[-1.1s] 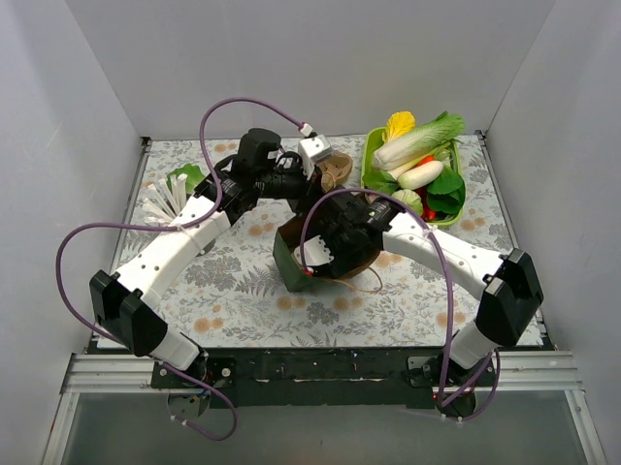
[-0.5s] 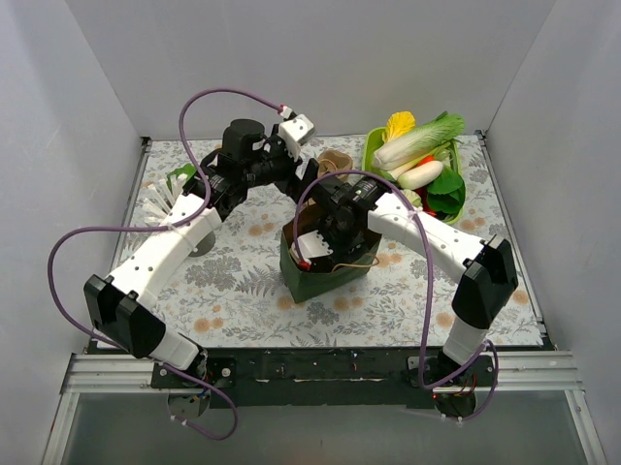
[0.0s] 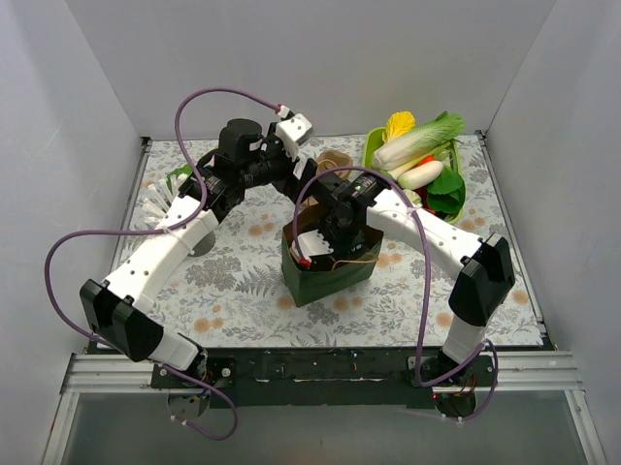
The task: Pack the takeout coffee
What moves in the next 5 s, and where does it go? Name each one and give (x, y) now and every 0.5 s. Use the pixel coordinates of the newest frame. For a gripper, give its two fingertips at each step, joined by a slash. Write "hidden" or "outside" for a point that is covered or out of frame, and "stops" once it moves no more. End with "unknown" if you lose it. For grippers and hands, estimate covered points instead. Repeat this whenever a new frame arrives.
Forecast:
green paper bag: (331, 257) (334, 259) (338, 262) (339, 263) (341, 264) (347, 267) stops
robot's left gripper: (301, 161)/(323, 185) (302, 137)/(326, 165) (315, 146)/(335, 176) (313, 145)/(335, 175) (308, 145)/(332, 176) (293, 150)/(321, 180) (219, 143)/(257, 165) (163, 148)/(205, 159) (157, 135)/(182, 138) (147, 166)/(168, 168) (152, 173)/(169, 175)
robot's right gripper: (351, 261)/(333, 238) (351, 258)/(333, 236) (364, 267)/(345, 244) (363, 265)/(343, 243) (364, 267)/(344, 245) (370, 273)/(348, 245) (370, 266)/(349, 234) (364, 211)/(361, 171) (345, 153)/(370, 117) (345, 164)/(373, 129) (343, 167)/(370, 132)

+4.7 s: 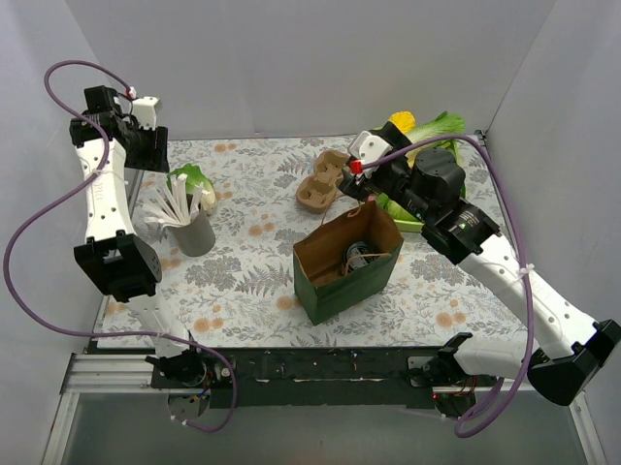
white wrapped straw: (176, 209) (176, 209) (176, 209) (168, 192) (163, 168) (212, 83) (309, 157) (290, 151) (296, 212) (306, 263) (310, 278)
robot's left gripper: (151, 167)/(168, 169) (155, 181)/(170, 183) (161, 186)/(169, 186) (157, 161)/(159, 161) (137, 135)/(140, 135) (177, 63)/(178, 65) (281, 122)/(282, 124) (260, 124)/(261, 126) (273, 189)/(273, 191) (288, 170)/(297, 193) (200, 101)/(234, 104)
robot's right gripper: (343, 166)/(371, 131) (341, 169)/(366, 134) (340, 171)/(364, 136) (339, 170)/(363, 135) (332, 165)/(354, 130) (355, 128)/(389, 99) (392, 117)/(432, 95) (396, 121)/(436, 100) (383, 126)/(419, 104) (380, 138)/(415, 115) (400, 121)/(441, 111)

